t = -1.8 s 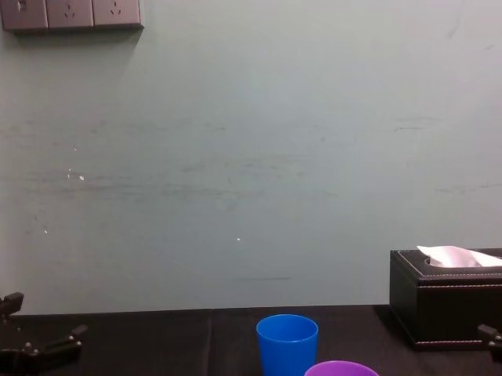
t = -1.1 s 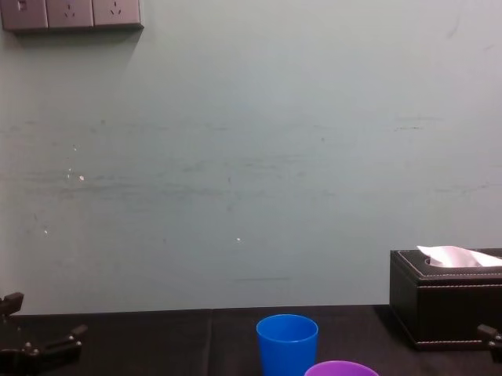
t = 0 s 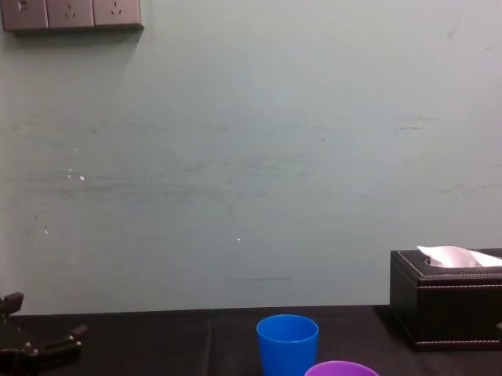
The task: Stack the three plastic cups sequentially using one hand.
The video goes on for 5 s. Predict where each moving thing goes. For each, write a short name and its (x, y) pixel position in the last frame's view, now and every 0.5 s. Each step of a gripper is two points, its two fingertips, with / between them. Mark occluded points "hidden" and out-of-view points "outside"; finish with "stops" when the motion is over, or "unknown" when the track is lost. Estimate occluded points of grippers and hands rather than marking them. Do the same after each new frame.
yellow plastic cup: hidden hidden hidden hidden hidden hidden hidden hidden hidden (452, 372) (427, 346)

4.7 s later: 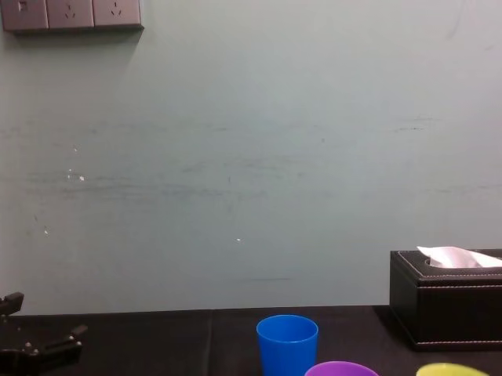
yellow plastic cup: (452, 372) (410, 329) (368, 286) (325, 244) (309, 264) (298, 275) (293, 278) (291, 283) (290, 288) (288, 293) (288, 295)
right gripper: outside outside outside (297, 239)/(326, 224) (280, 260)/(310, 244) (269, 272)/(299, 255) (264, 275)/(294, 258) (262, 280)/(293, 262) (262, 285)/(292, 267) (261, 290)/(290, 272) (260, 292)/(289, 274)

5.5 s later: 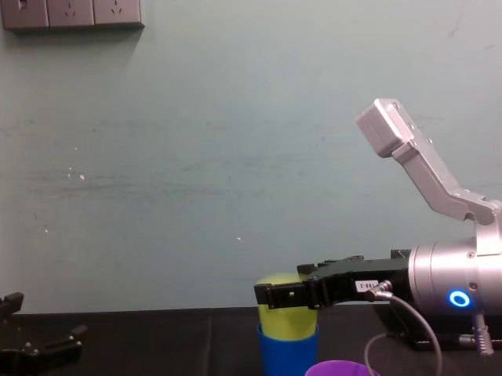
yellow plastic cup: (287, 318) (288, 346) stops
right gripper: (257, 294)/(300, 272) (256, 295)/(302, 271) (285, 270)/(332, 246) (350, 308)/(396, 278) (401, 372)/(446, 334) outside outside outside outside outside outside

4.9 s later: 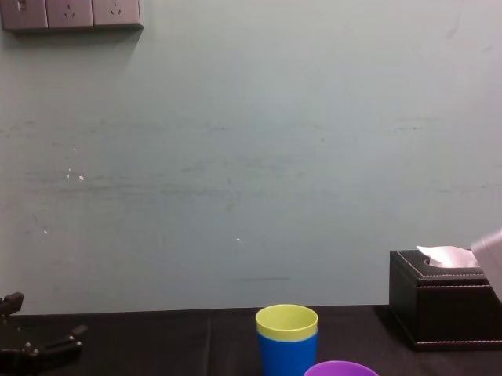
purple plastic cup: (341, 372) (341, 372) (342, 371) (334, 312) (326, 254) (308, 244) (293, 252) (284, 265) (280, 275) (283, 280) (287, 288)
right gripper: outside outside outside outside (303, 239)/(336, 222) (288, 241)/(319, 226) (274, 250)/(305, 235) (265, 264)/(296, 248) (260, 275)/(291, 256) (264, 280)/(294, 261) (267, 285)/(300, 266)

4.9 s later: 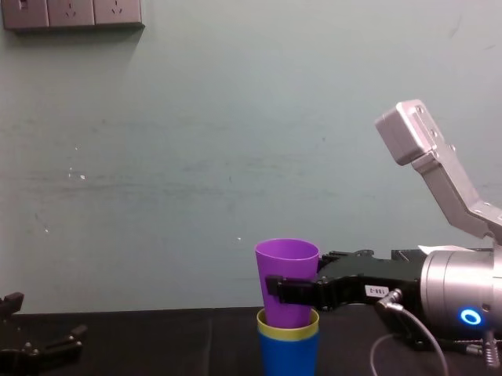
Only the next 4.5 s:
purple plastic cup: (287, 284) (287, 305) (287, 324) (286, 332) stops
right gripper: (267, 284)/(299, 266) (267, 290)/(305, 267) (273, 288)/(318, 263) (309, 262)/(361, 240) (356, 291)/(416, 266) (380, 335)/(442, 308) (381, 346)/(442, 318) stops

